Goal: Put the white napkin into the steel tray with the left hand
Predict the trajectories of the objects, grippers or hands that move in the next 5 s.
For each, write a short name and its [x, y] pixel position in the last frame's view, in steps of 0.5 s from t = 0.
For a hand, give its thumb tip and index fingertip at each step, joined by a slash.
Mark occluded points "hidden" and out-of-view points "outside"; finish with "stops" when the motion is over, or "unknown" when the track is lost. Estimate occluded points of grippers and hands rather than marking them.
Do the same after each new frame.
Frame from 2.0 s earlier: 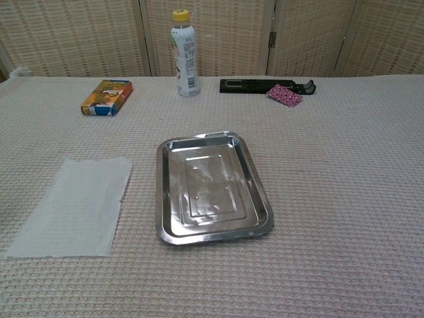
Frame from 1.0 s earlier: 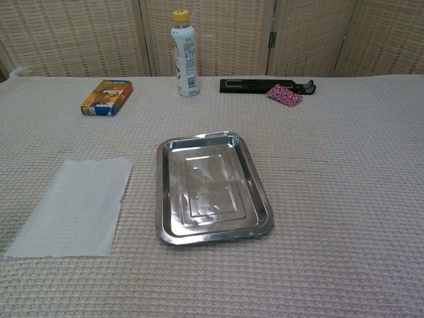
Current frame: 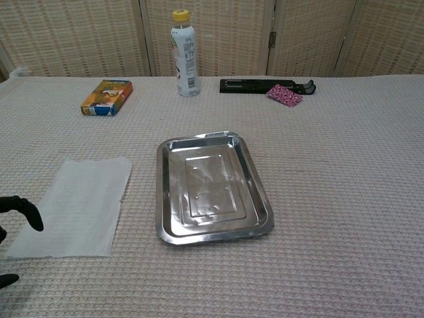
white napkin: [79, 209] [79, 209] [79, 209] [79, 208] [79, 207] [79, 201] [70, 182] [53, 157] [103, 154] [167, 161] [205, 173]
left robot hand: [17, 277]/[40, 229] [27, 272]/[49, 231] [34, 267]/[59, 223] [36, 265]/[59, 227] [40, 253]/[57, 229] [43, 238]/[56, 228] [38, 212]/[50, 208] [28, 179]/[40, 171] [82, 169]/[95, 159] [144, 176]/[157, 167] [184, 192]/[197, 186]

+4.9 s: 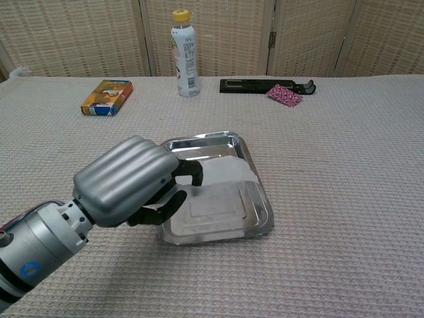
white napkin: [205, 174] [206, 169] [206, 185] [206, 189] [206, 190] [205, 190] [205, 190] [206, 190] [209, 189] stops
left robot hand: [184, 192]/[196, 185] [184, 193]/[200, 187] [186, 216]/[214, 176] [195, 226]/[227, 175] [171, 227]/[202, 204] [148, 223]/[178, 222] [147, 221]/[177, 220] [150, 228]/[179, 226] [157, 233]/[186, 231] [159, 225]/[189, 223] [148, 205]/[182, 201]

